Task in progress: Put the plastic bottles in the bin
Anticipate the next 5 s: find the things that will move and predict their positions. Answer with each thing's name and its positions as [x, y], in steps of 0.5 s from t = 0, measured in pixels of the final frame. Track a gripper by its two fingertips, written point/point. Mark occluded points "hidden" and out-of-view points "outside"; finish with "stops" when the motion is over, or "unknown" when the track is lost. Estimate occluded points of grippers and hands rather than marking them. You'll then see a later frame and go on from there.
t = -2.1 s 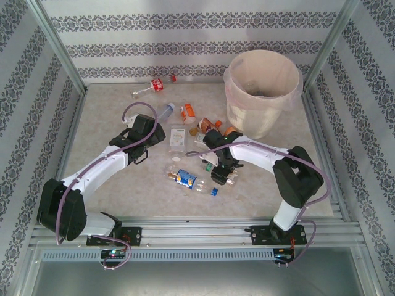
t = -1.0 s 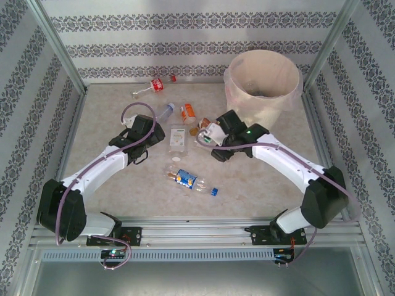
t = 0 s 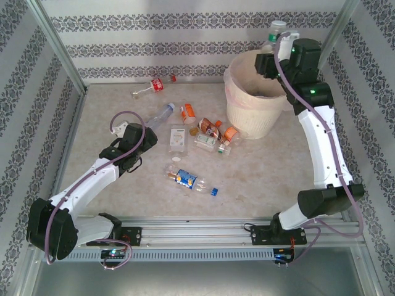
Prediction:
small clear bottle with green band: [271, 48] [277, 64] [268, 74] hidden hidden hidden hidden hidden hidden hidden hidden
blue-label bottle with blue cap: [191, 181] [191, 181] [191, 181] [191, 181] [191, 181] [188, 182] [187, 182] [190, 168] [209, 125] [238, 78] [259, 56]
robot's left gripper: [130, 148]/[149, 135] [135, 151]/[152, 137] [148, 164]/[162, 147] [155, 175]/[169, 158] [163, 182]/[176, 165] [157, 180]/[167, 161] [138, 173]/[144, 153] [130, 162]/[141, 143] [130, 146]/[145, 129] [137, 144]/[152, 129] [140, 144]/[155, 130]
robot's right gripper: [260, 57]/[274, 57] [269, 66]/[282, 69] [257, 68]/[278, 72] [249, 71]/[275, 72] [225, 115]/[248, 111] [186, 181]/[200, 165] [178, 188]/[185, 170] [180, 177]/[185, 167] [196, 122]/[204, 115] [249, 55]/[260, 54] [263, 44]/[274, 44]

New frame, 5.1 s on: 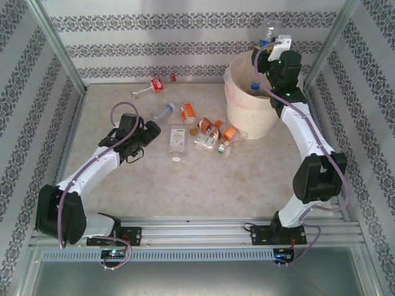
blue-label bottle with blue cap: [264, 52] [250, 71] [251, 88] hidden hidden hidden [253, 94] [253, 94] hidden hidden hidden
clear bluish bottle with pale cap: [159, 118] [159, 118] [159, 118] [160, 117] [161, 116] [158, 114] [155, 112] [168, 99] [198, 102] [203, 99] [225, 88]
robot's left gripper: [140, 145]/[156, 130] [141, 143]/[158, 129] [141, 143]/[158, 130] [137, 135]/[156, 126] [140, 120]/[159, 126] [148, 124]/[161, 132] [145, 126]/[153, 130] [165, 114]/[172, 114] [195, 121]/[199, 122] [199, 120]/[203, 122] [197, 117]/[205, 119]
robot's right gripper: [258, 48]/[269, 48] [240, 58]/[257, 57] [241, 56]/[261, 56] [244, 48]/[267, 52] [239, 76]/[262, 77] [248, 100]/[271, 103] [237, 105]/[258, 108] [209, 98]/[226, 102] [190, 89]/[203, 94] [194, 90]/[200, 93] [217, 76]/[223, 79]

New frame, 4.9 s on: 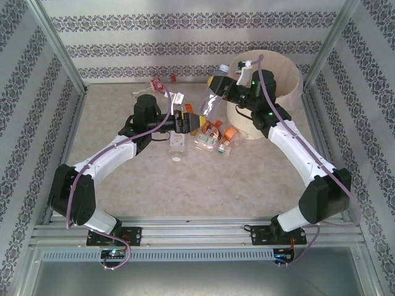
clear bluish bottle with pale cap: [214, 94] [268, 64] [258, 73] [247, 82] [243, 85] [243, 85] [243, 85] [243, 85] [243, 85] hidden hidden
square clear bottle with white label: [178, 142] [178, 142] [178, 142] [178, 142] [177, 142] [177, 142] [176, 142] [180, 131] [187, 119] [193, 115] [196, 114]
robot's left gripper: [198, 118]/[205, 120] [187, 114]/[200, 114] [166, 128]/[185, 123] [158, 142]/[178, 137] [161, 148]/[181, 143] [167, 146]/[188, 145] [167, 149]/[184, 150] [167, 137]/[184, 138] [178, 120]/[194, 125] [185, 119]/[201, 126] [186, 119]/[201, 126]
robot's right gripper: [210, 80]/[216, 83] [266, 48]/[274, 52] [270, 55]/[280, 59] [249, 59]/[270, 64] [254, 64]/[277, 70] [251, 78]/[273, 84] [248, 80]/[269, 85] [236, 84]/[257, 88] [213, 91]/[230, 94] [196, 98]/[211, 100] [194, 99]/[203, 101]

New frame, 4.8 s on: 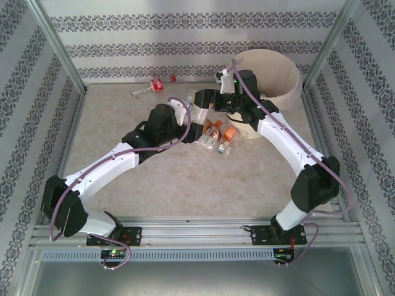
square clear bottle with white label: [196, 114] [196, 113] [200, 101] [230, 73] [264, 69] [272, 80] [265, 93] hidden [267, 92] stops
robot's left gripper: [186, 119]/[201, 126] [186, 119]/[201, 126] [180, 114]/[201, 123] [157, 114]/[181, 115] [158, 120]/[181, 119] [150, 125]/[173, 121] [148, 128]/[170, 123] [142, 131]/[162, 120] [138, 138]/[156, 125] stops
robot's right gripper: [194, 98]/[206, 100] [194, 99]/[202, 100] [200, 87]/[209, 89] [235, 59]/[246, 61] [284, 50]/[297, 55] [274, 62]/[289, 66] [266, 57]/[288, 63] [203, 113]/[224, 102] [196, 144]/[208, 128] [196, 154]/[206, 138] [199, 155]/[207, 141]

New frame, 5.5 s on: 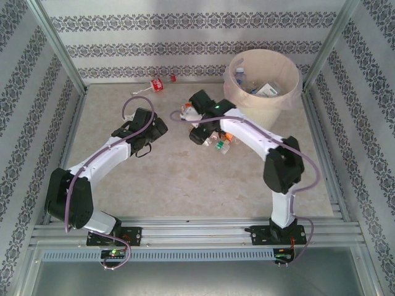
clear bottle with white and green label: [212, 139] [243, 91] [269, 70] [284, 62] hidden hidden hidden hidden [275, 86] stops
robot's left gripper: [143, 140]/[160, 127] [160, 135]/[177, 125] [177, 134]/[194, 125] [175, 131]/[193, 124] [175, 132]/[191, 126] [175, 133]/[191, 128] [179, 133]/[195, 128] [177, 131]/[194, 126] [176, 127]/[194, 121] [176, 132]/[189, 130] [176, 134]/[184, 133]
robot's right gripper: [197, 138]/[204, 128] [230, 80]/[243, 76] [278, 46]/[291, 50] [293, 49]/[308, 52] [278, 60]/[303, 62] [236, 77]/[258, 77] [220, 83]/[239, 85] [216, 81]/[235, 83] [245, 78]/[265, 83] [258, 77]/[279, 84] [274, 60]/[295, 69]

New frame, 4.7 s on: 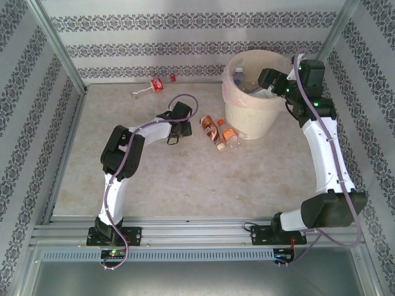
clear bottle with white and green label: [275, 86] [276, 84] [268, 83] hidden hidden hidden [268, 81] stops
orange-label bottle with gold cap: hidden hidden [181, 107] [194, 101] [208, 94] [219, 86] [255, 60] [251, 75] [253, 84] stops
robot's left gripper: [176, 133]/[187, 131] [176, 135]/[184, 134] [179, 124]/[187, 123] [197, 108]/[203, 109] [208, 109]/[211, 111] [209, 111]/[213, 113] [194, 106]/[206, 110] [179, 112]/[197, 111] [167, 113]/[186, 109] [146, 127]/[165, 116] [138, 132]/[156, 120]
robot's right gripper: [265, 75]/[286, 84] [265, 59]/[285, 67] [251, 62]/[269, 67] [222, 85]/[239, 91] [205, 82]/[217, 87] [205, 81]/[212, 84] [261, 36]/[273, 40] [243, 56]/[261, 60] [235, 59]/[257, 62] [193, 109]/[214, 101] [197, 124]/[214, 115]

